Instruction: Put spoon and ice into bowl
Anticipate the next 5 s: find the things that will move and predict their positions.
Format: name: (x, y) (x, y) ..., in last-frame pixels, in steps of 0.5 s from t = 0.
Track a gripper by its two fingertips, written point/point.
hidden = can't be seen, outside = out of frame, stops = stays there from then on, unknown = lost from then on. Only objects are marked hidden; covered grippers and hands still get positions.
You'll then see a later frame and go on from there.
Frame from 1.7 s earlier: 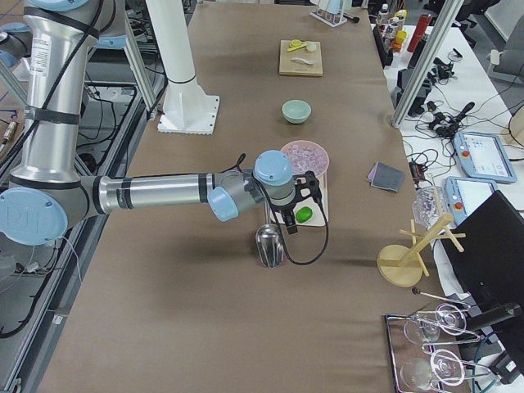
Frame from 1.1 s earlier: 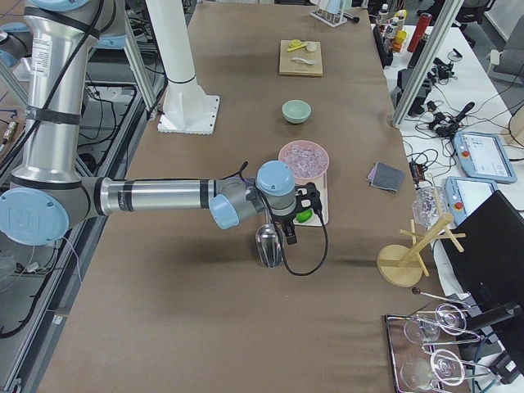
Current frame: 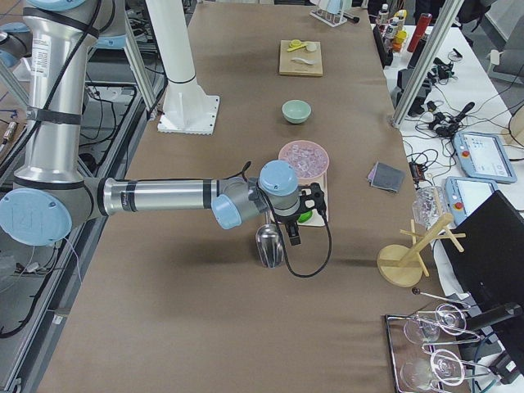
white spoon: (302, 61) (302, 61) (302, 61) (302, 61) (302, 61) (302, 61) (302, 61) (302, 61) (308, 64) (312, 66) hidden
right gripper: (293, 246)/(299, 244) (298, 230)/(303, 229) (302, 215)/(307, 213) (305, 200)/(310, 198) (306, 184)/(311, 183) (306, 169)/(311, 167) (306, 156)/(311, 154) (305, 156)/(310, 155) stops
left gripper: outside outside outside (291, 18)/(294, 18) (295, 33)/(297, 32) (299, 47)/(300, 45) (302, 60)/(303, 58) (301, 62)/(302, 60) (305, 65)/(306, 63) (305, 69)/(306, 68) (301, 78)/(302, 76)

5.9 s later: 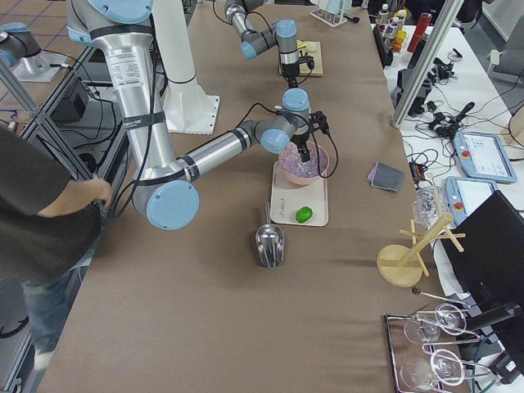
clear ice cube: hidden hidden hidden hidden hidden hidden (300, 162) (299, 138) (298, 114) hidden hidden
right gripper: (304, 162)/(309, 160) (304, 165)/(309, 164) (304, 168)/(309, 167) (305, 171)/(309, 170) (302, 169)/(307, 169) (299, 168)/(305, 167) (297, 163)/(303, 162) (296, 138)/(301, 138) (296, 114)/(300, 114) (293, 103)/(298, 103) (289, 99)/(294, 99)
left gripper: (293, 93)/(295, 91) (294, 94)/(296, 92) (295, 96)/(297, 94) (296, 97)/(298, 95) (296, 96)/(297, 94) (295, 95)/(296, 93) (294, 91)/(296, 89) (293, 72)/(295, 70) (293, 52)/(295, 50) (293, 44)/(295, 42) (293, 42)/(295, 40)

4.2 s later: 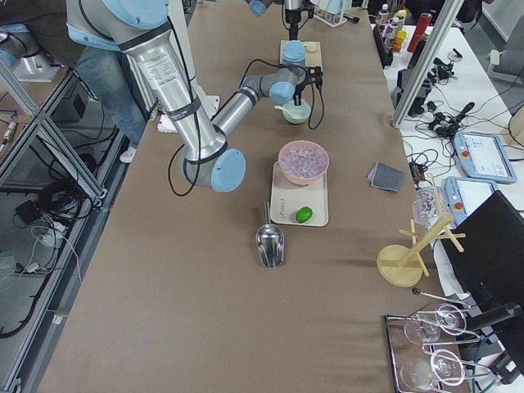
right gripper: (296, 106)/(300, 105) (292, 102)/(296, 101) (289, 99)/(294, 99) (301, 119)/(305, 118) (308, 155)/(313, 153) (309, 217)/(316, 216) (307, 253)/(315, 251) (305, 264)/(313, 262) stops
left gripper: (292, 45)/(295, 43) (293, 43)/(295, 41) (293, 41)/(296, 39) (294, 35)/(296, 33) (295, 31)/(296, 29) outside outside outside outside outside outside

